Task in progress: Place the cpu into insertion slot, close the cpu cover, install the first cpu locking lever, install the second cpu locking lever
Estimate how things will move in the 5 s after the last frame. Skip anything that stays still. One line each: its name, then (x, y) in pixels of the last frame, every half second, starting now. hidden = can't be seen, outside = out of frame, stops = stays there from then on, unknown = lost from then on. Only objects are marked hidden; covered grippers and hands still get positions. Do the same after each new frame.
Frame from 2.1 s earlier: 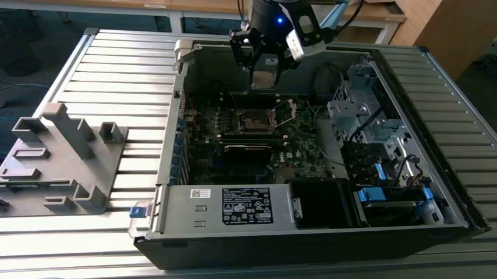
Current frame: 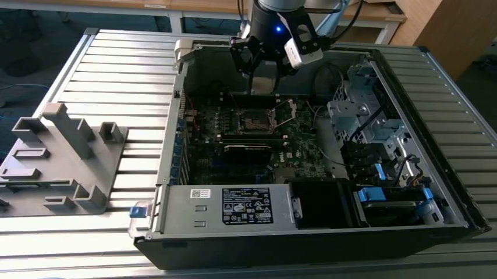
silver square cpu: (263, 86) (263, 88) (263, 90) (263, 90) (263, 91) (262, 91) (262, 92) (262, 92) (262, 93) stops

